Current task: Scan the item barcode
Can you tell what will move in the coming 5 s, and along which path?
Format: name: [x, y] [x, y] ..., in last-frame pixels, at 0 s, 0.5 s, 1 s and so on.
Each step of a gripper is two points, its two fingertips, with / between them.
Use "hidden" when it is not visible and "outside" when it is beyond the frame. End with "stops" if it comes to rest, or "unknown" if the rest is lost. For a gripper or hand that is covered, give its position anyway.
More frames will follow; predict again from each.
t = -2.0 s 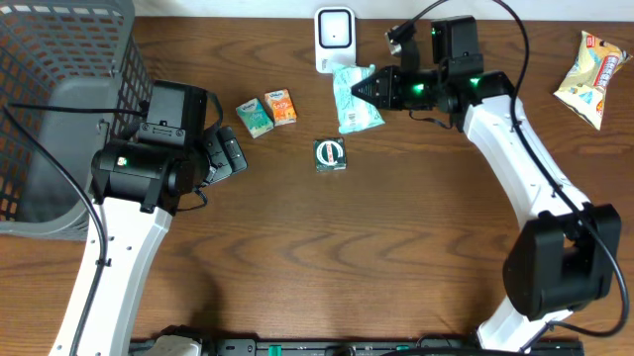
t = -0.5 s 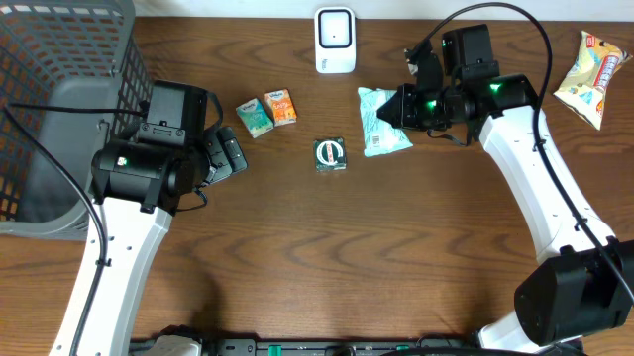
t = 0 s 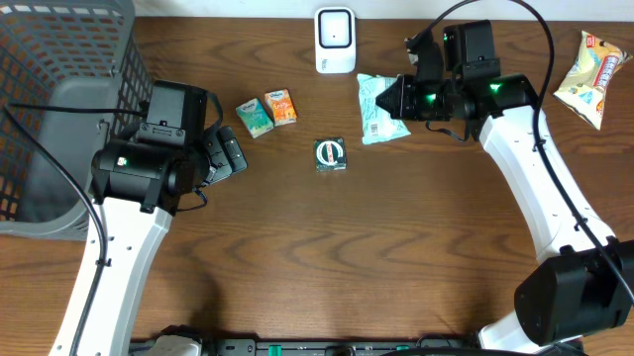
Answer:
mint green wipes pouch: [381, 109] [378, 103] [363, 106] [356, 111] [355, 112] [354, 112] [354, 112] [352, 105] [351, 108] [360, 109] [399, 119]
robot's right gripper: [380, 100]/[381, 100] [377, 95]/[377, 95] [361, 98]/[361, 98] [355, 102]/[355, 102] [355, 102]/[355, 102] [354, 102]/[354, 102] [353, 102]/[353, 102] [352, 95]/[352, 95] [350, 98]/[350, 98] [353, 98]/[353, 98] [412, 120]/[412, 120]

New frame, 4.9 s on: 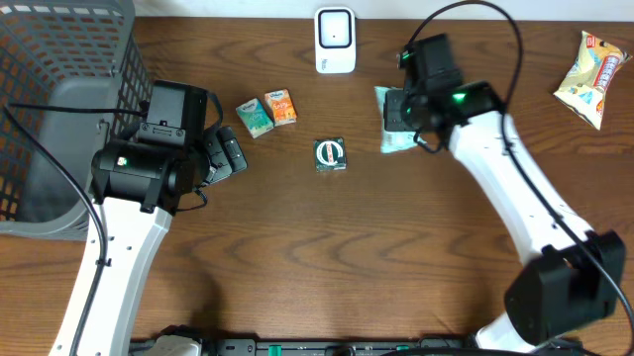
mint green wipes pouch: [399, 119] hidden [392, 173] [392, 173] [392, 173] [392, 173] [392, 173] [393, 174] [378, 104] [371, 62] [370, 39]
robot's right gripper: [400, 112]/[400, 112] [420, 146]/[420, 146] [369, 180]/[391, 168] [366, 147]/[399, 136] [387, 155]/[424, 150] [382, 147]/[418, 142] [383, 148]/[416, 142] [389, 177]/[403, 175] [383, 133]/[388, 132] [348, 29]/[353, 28] [339, 9]/[343, 9]

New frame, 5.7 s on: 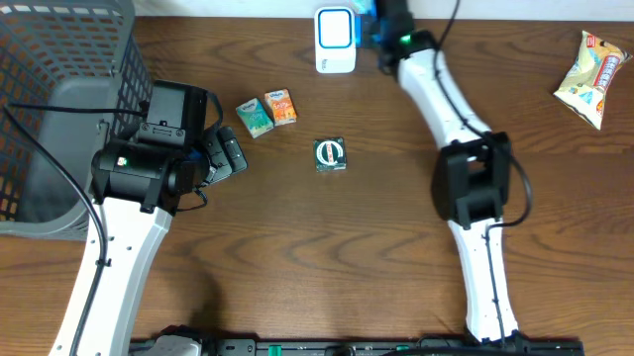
mint green wipes pouch: [369, 6] [434, 50] [489, 82] [533, 108] stops
small orange packet: [280, 107] [280, 107] [280, 107] [280, 107] [280, 107] [280, 107] [281, 107] [282, 107] [296, 109] [355, 120] [368, 123]
robot's right gripper: [384, 20]/[389, 20] [523, 49]/[528, 49] [537, 100]/[587, 102] [463, 52]/[510, 59] [353, 113]/[395, 110] [317, 109]/[357, 98] [285, 82]/[324, 66] [263, 103]/[292, 95] [289, 107]/[306, 104] [375, 125]/[395, 119] [355, 127]/[378, 117]

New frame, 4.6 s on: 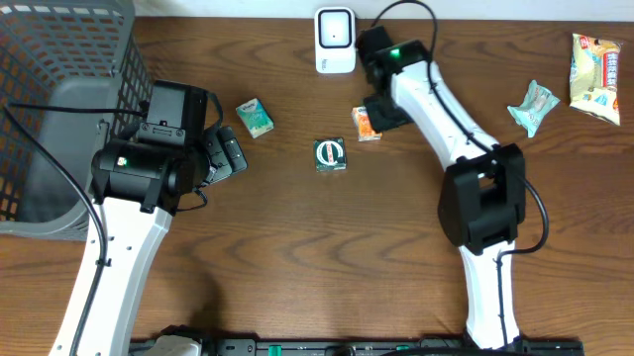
small orange packet: [368, 123] [369, 124] [369, 124] [371, 129] [375, 133] [359, 128] [388, 147] [397, 147] [401, 146] [398, 150] [374, 135]
robot's right gripper: [386, 126]/[407, 120] [346, 124]/[368, 114] [344, 119]/[365, 108] [358, 125]/[364, 121] [367, 129]/[367, 129] [358, 123]/[358, 123] [395, 139]/[410, 144] [411, 127]/[434, 132] [397, 144]/[417, 145] [405, 152]/[405, 152] [377, 135]/[377, 135]

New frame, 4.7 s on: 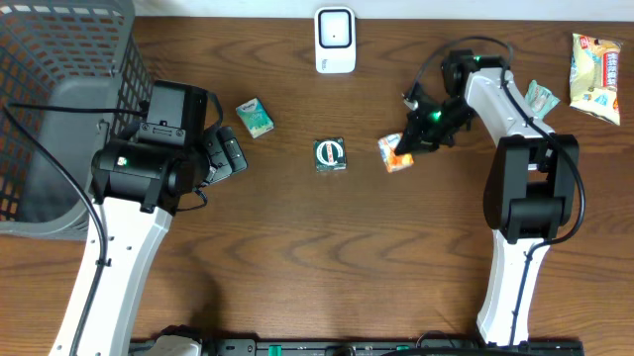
small orange packet: [395, 152] [374, 124] [370, 114] [365, 123] [363, 124] [361, 124] [356, 126] stops
robot's right gripper: [397, 151]/[397, 151] [375, 122]/[375, 122] [374, 109]/[374, 109] [366, 132]/[366, 132] [365, 124]/[365, 124] [364, 124]/[364, 124] [354, 129]/[354, 129] [353, 129]/[353, 129] [353, 129]/[353, 129] [353, 129]/[353, 129] [349, 142]/[349, 142]

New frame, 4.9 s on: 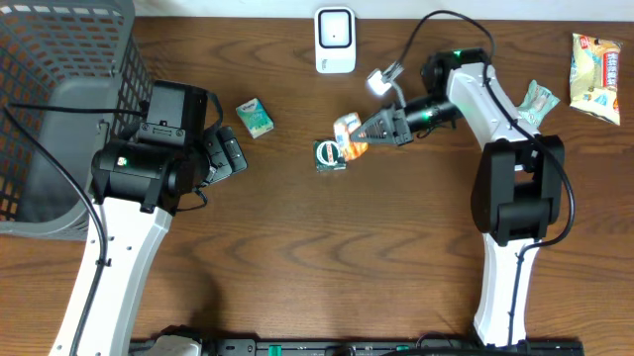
small orange packet: [350, 136] [361, 95] hidden hidden hidden [568, 93] hidden [568, 92] stops
small teal tissue packet: [255, 118] [255, 118] [255, 118] [255, 118] [255, 118] [255, 118] [255, 118] [255, 118] [255, 118] [255, 118] [306, 124]
robot's right gripper: [352, 138]/[352, 138] [369, 84]/[369, 84] outside [353, 14]/[353, 14] [502, 25]/[502, 25] [537, 71]/[584, 66] [412, 85]/[439, 88] [311, 102]/[343, 88] [241, 76]/[276, 54] [254, 110]/[275, 100] [320, 119]/[346, 109]

